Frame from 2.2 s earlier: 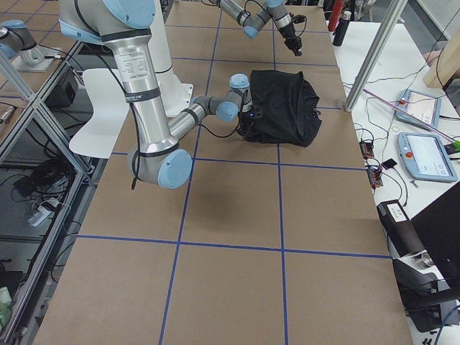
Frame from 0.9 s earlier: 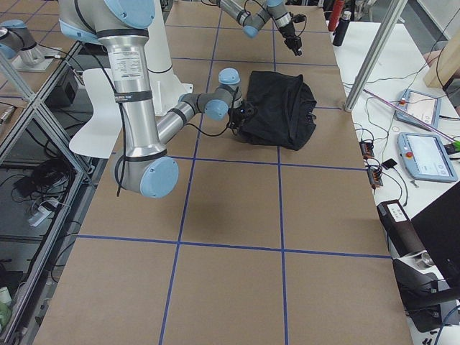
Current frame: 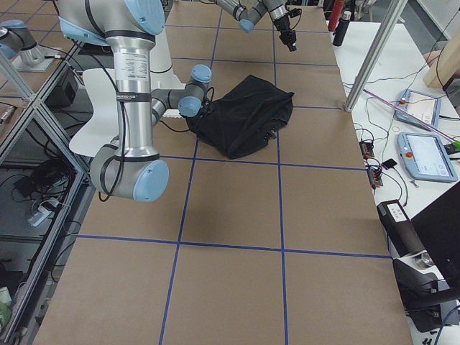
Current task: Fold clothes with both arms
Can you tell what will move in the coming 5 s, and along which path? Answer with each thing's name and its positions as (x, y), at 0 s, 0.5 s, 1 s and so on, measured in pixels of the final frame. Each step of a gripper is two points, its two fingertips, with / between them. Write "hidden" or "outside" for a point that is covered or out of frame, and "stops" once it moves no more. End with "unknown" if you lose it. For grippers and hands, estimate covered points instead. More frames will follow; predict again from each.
black T-shirt: (244, 117) (231, 119) (231, 119) (231, 119) (231, 119) (231, 119) (231, 119) (234, 117) (243, 114) (251, 110) (258, 108)
robot's left gripper: (291, 52)/(294, 51) (286, 52)/(289, 51) (268, 55)/(271, 55) (252, 68)/(255, 69) (245, 73)/(248, 75) (244, 76)/(247, 78) (244, 77)/(247, 79) (245, 78)/(246, 79) (247, 77)/(247, 77) (271, 71)/(271, 71) (301, 74)/(301, 74)
robot's right gripper: (187, 118)/(187, 118) (173, 116)/(170, 118) (193, 107)/(181, 114) (219, 100)/(205, 110) (234, 100)/(221, 111) (236, 103)/(222, 113) (236, 105)/(223, 115) (236, 106)/(223, 116) (236, 106)/(223, 116) (237, 105)/(224, 115) (242, 103)/(228, 114)

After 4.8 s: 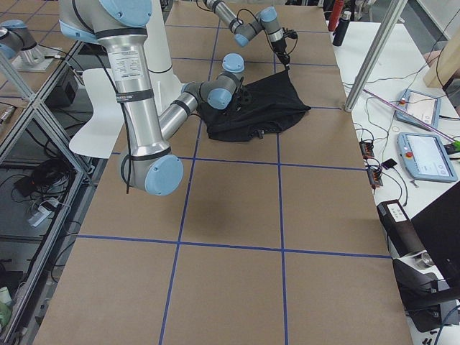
black T-shirt: (255, 109) (261, 108) (267, 108) stops
robot's left gripper: (287, 71)/(287, 71) (312, 77)/(312, 77) (313, 76)/(315, 78) (297, 63)/(301, 66) (286, 54)/(289, 57) (280, 50)/(283, 53) stops
robot's right gripper: (239, 104)/(225, 115) (245, 104)/(232, 115) (247, 102)/(234, 113) (234, 98)/(226, 110) (222, 100)/(223, 110) (221, 107)/(225, 113) (220, 109)/(223, 113) (220, 111)/(222, 113) (219, 111)/(221, 113) (220, 112)/(220, 112) (218, 117)/(218, 117)

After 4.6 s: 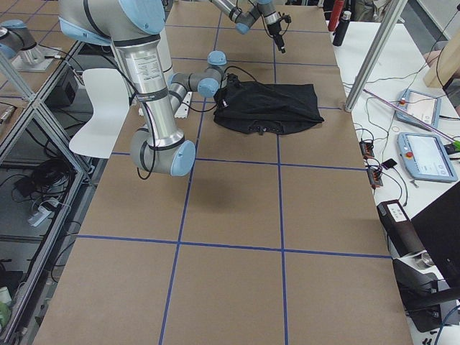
robot's right gripper: (220, 112)/(220, 112) (216, 119)/(216, 119) (213, 121)/(213, 122) (214, 115)/(218, 121) (215, 108)/(219, 116) (217, 112)/(220, 116) (217, 114)/(221, 118) (218, 114)/(221, 118) (218, 116)/(221, 119) (220, 118)/(220, 118) (221, 119)/(221, 119)

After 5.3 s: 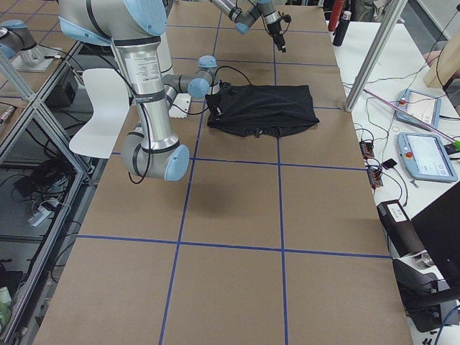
robot's right gripper: (217, 123)/(217, 123) (211, 126)/(211, 126) (209, 123)/(212, 127) (210, 118)/(209, 125) (213, 117)/(207, 124) (213, 119)/(205, 127) (214, 120)/(206, 128) (216, 120)/(208, 128) (217, 120)/(209, 128) stops

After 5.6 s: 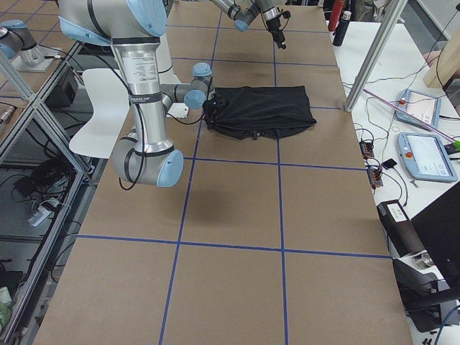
robot's left gripper: (280, 49)/(284, 50) (270, 54)/(277, 51) (246, 60)/(254, 57) (230, 68)/(238, 66) (218, 77)/(225, 77) (208, 83)/(214, 85) (207, 87)/(212, 89) (208, 89)/(211, 90) (209, 89)/(210, 89) (206, 78)/(206, 78) (203, 60)/(203, 60)
robot's right gripper: (214, 124)/(213, 124) (213, 122)/(213, 123) (213, 122)/(212, 123) (214, 121)/(213, 121) (214, 120)/(214, 121) (214, 120)/(213, 120) (214, 120)/(213, 120) (213, 120)/(213, 120) (213, 120)/(213, 120) (212, 116)/(211, 116) (209, 106)/(209, 107)

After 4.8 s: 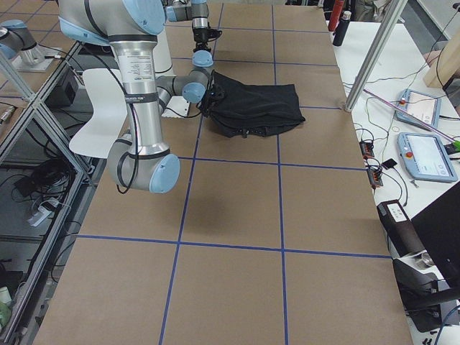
black T-shirt: (253, 107) (257, 106) (261, 105) (267, 105) (270, 106) stops
robot's left gripper: (203, 69)/(203, 69) (215, 57)/(215, 57) (245, 59)/(245, 59) (267, 62)/(267, 62) (282, 68)/(282, 68) (296, 66)/(301, 66) (297, 57)/(304, 57) (287, 39)/(288, 41) (283, 12)/(279, 17) outside/(265, 5) outside/(262, 2)
robot's right gripper: (209, 111)/(208, 112) (223, 103)/(223, 103) (251, 102)/(250, 103) (269, 106)/(269, 106) (283, 110)/(282, 111) (303, 108)/(295, 116) (306, 106)/(296, 117) (303, 127)/(297, 142) (287, 153)/(286, 171) (266, 187)/(266, 208) (262, 194)/(263, 215)

